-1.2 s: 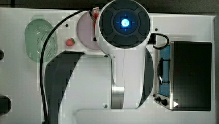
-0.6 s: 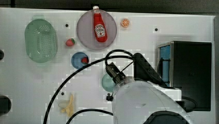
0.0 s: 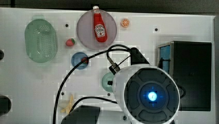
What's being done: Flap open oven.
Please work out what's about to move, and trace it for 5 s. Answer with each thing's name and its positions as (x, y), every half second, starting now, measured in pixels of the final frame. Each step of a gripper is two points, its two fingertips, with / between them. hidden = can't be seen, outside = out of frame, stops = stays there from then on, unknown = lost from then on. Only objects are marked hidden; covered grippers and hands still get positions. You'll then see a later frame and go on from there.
blue oven door with black handle: (164, 71) (164, 71) (164, 71) (164, 71) (164, 71) (164, 71) (164, 71) (160, 71) (155, 71) (148, 70) (145, 70)
gripper: (125, 85)/(119, 77) (137, 80)/(131, 76) (165, 76)/(158, 74) (177, 74)/(170, 73) (172, 71)/(166, 71) (170, 69)/(165, 69) (170, 70)/(164, 70) (167, 69)/(161, 70) (152, 68)/(147, 68) (136, 71)/(132, 71) (134, 72)/(130, 72)

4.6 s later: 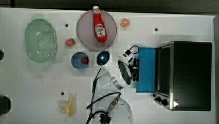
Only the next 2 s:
gripper: (135, 72)/(131, 72) (134, 72)/(129, 72) (131, 70)/(127, 69) (122, 60)/(117, 57) (118, 50)/(112, 44)

